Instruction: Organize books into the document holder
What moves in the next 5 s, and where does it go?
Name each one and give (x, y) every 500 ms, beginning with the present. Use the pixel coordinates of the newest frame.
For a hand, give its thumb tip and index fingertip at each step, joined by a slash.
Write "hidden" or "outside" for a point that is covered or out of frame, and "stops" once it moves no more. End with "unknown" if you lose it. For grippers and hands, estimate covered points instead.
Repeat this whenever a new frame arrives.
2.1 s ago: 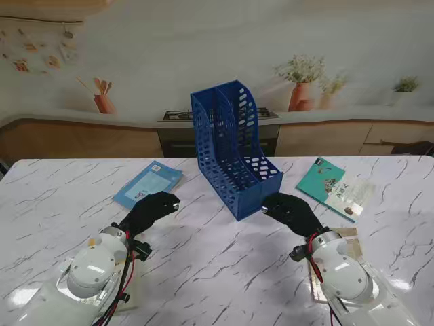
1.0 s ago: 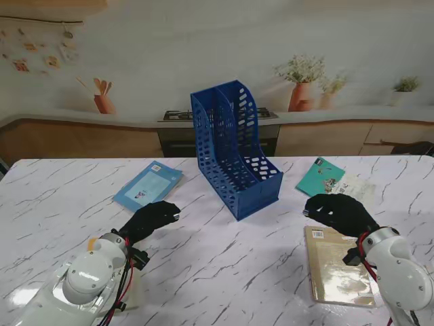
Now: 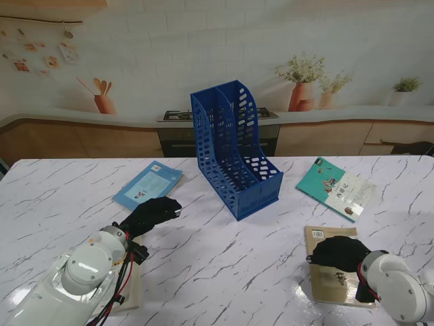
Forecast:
tan book: (337, 265) (337, 265) (335, 268) (332, 276) (332, 276) (332, 276) (321, 279) (297, 279) (269, 271) (252, 263) (248, 261)
left robot hand: (179, 213)/(182, 207) (180, 214)/(183, 208) (182, 215)/(185, 209) (182, 215)/(185, 209) (182, 215)/(185, 209) (185, 216)/(188, 210) (186, 215)/(190, 209) (187, 216)/(191, 210) (189, 219)/(193, 214) (191, 222)/(195, 217) (195, 222)/(197, 221)
right robot hand: (308, 259)/(313, 253) (304, 252)/(308, 244) (303, 250)/(307, 242) (296, 256)/(298, 245) (292, 248)/(296, 238) (321, 244)/(327, 236) (318, 255)/(325, 249) (290, 254)/(296, 250) (264, 248)/(269, 244) (246, 241)/(252, 242) (248, 236)/(259, 241)

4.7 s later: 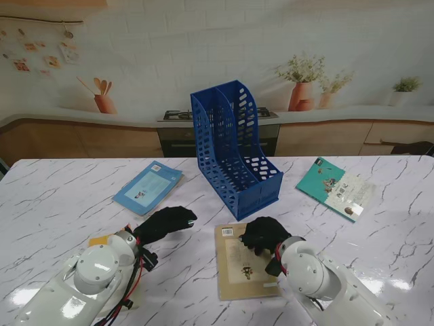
tan book: (248, 261) (248, 261) (248, 261) (248, 261) (248, 261) (246, 260) (244, 258) (243, 258) (243, 259) (243, 260) (240, 252)
left robot hand: (192, 223)/(197, 218) (198, 221)/(198, 223) (207, 221)/(203, 226) (217, 221)/(210, 232) (220, 219)/(213, 235) (220, 218)/(214, 236) (218, 217)/(217, 238) (221, 222)/(219, 235) (227, 230)/(221, 229) (229, 236)/(223, 224) (227, 229)/(224, 212)
right robot hand: (240, 238)/(246, 242) (255, 234)/(270, 239) (261, 231)/(281, 239) (255, 231)/(275, 242) (252, 230)/(271, 242) (251, 230)/(269, 242) (249, 230)/(267, 242) (248, 230)/(265, 242) (247, 230)/(263, 240) (250, 228)/(264, 232) (257, 212)/(267, 207)

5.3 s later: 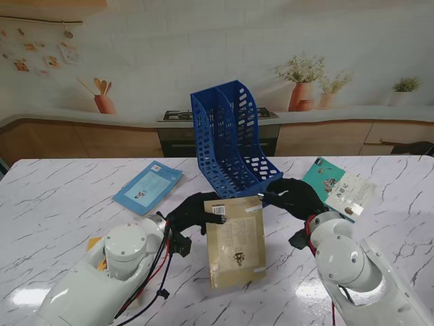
tan book: (236, 242) (235, 229) (235, 215) (234, 207) (233, 206) (234, 207) (239, 205) (247, 198) (254, 185) (258, 162) (255, 140)
left robot hand: (225, 219)/(223, 202) (226, 208)/(225, 189) (228, 196)/(228, 175) (229, 188)/(229, 167) (229, 186)/(229, 166) (230, 185)/(230, 165) (232, 182)/(231, 163) (226, 179)/(228, 162) (214, 179)/(221, 168) (208, 193)/(213, 183) (203, 204)/(209, 196)
right robot hand: (259, 196)/(267, 188) (250, 187)/(255, 172) (241, 177)/(242, 155) (240, 183)/(239, 161) (242, 189)/(243, 167) (242, 190)/(244, 169) (245, 189)/(247, 168) (250, 182)/(252, 162) (259, 169)/(262, 148) (263, 146)/(268, 127) (258, 124)/(265, 105)

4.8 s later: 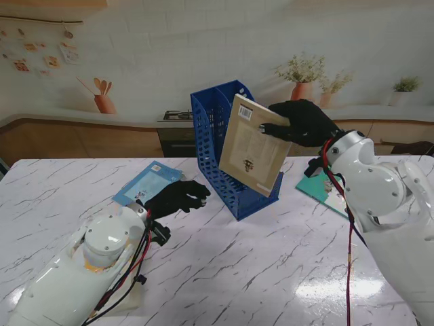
tan book: (256, 145) (252, 132) (245, 130) (235, 132) (229, 143) (229, 159) (230, 167) stops
left robot hand: (205, 202)/(210, 194) (200, 208)/(205, 200) (197, 210)/(202, 202) (194, 212)/(199, 204) (193, 212)/(197, 204) (192, 213)/(197, 205) (192, 213)/(197, 205) (192, 213)/(196, 206) (190, 214)/(194, 207) stops
right robot hand: (260, 128)/(267, 109) (256, 115)/(262, 97) (246, 113)/(254, 97) (232, 116)/(241, 100) (224, 128)/(233, 111) (224, 145)/(231, 129) (224, 156)/(233, 141) (224, 156)/(232, 143) (249, 146)/(257, 133) (280, 151)/(288, 141) (308, 173)/(317, 167)

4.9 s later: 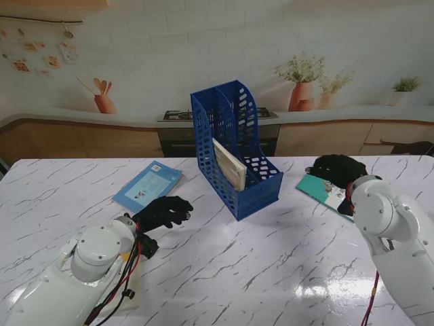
teal and white book: (336, 189) (336, 189) (336, 189) (333, 197) (322, 214) (301, 237) (297, 245) (297, 247) (298, 247) (292, 253) (281, 258)
right robot hand: (307, 170)/(315, 164) (315, 183)/(323, 178) (321, 196)/(328, 191) (321, 209)/(329, 207) (313, 227)/(321, 229) (292, 247)/(302, 253) (290, 231)/(298, 232) (292, 228)/(299, 230) (297, 229)/(303, 230) (295, 235)/(301, 235) (282, 241)/(287, 240)

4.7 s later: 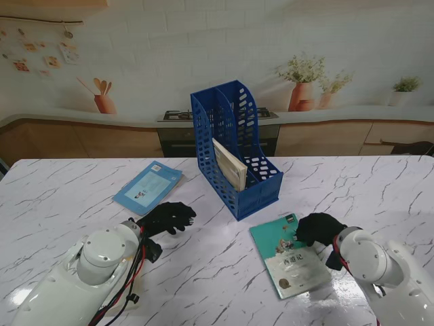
teal and white book: (290, 255) (275, 259) (261, 263) (256, 261) (256, 261) (256, 261) (255, 261) (251, 260) (248, 258) (250, 259) (253, 260)
left robot hand: (192, 221)/(196, 215) (194, 222)/(198, 215) (196, 222)/(200, 215) (201, 224)/(205, 218) (207, 221)/(203, 226) (215, 221)/(210, 233) (221, 220)/(215, 235) (223, 218)/(219, 236) (222, 219)/(221, 237) (223, 223)/(223, 238) (227, 231)/(228, 238)
right robot hand: (294, 238)/(300, 238) (273, 244)/(279, 241) (254, 250)/(258, 245) (253, 241)/(256, 234) (266, 228)/(277, 228) (261, 233)/(281, 239) (255, 233)/(277, 243) (253, 233)/(274, 243) (252, 232)/(271, 243) (252, 232)/(270, 242) (251, 230)/(269, 238)

